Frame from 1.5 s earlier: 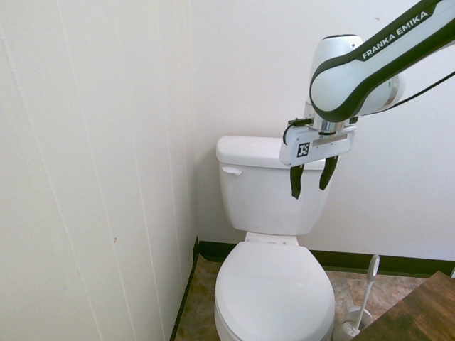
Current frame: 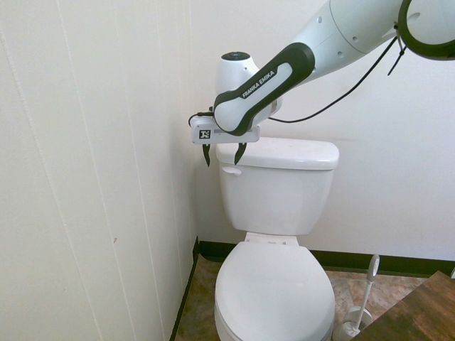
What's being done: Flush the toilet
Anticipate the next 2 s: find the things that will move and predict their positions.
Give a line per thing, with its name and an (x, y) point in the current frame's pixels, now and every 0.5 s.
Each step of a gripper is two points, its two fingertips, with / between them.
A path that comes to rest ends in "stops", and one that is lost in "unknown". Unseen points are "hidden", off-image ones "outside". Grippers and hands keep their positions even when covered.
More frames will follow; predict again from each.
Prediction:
robot gripper: (208, 166)/(235, 164) (217, 161)/(234, 160) (224, 161)/(232, 161) (230, 165)/(231, 165) (230, 171)/(232, 171)

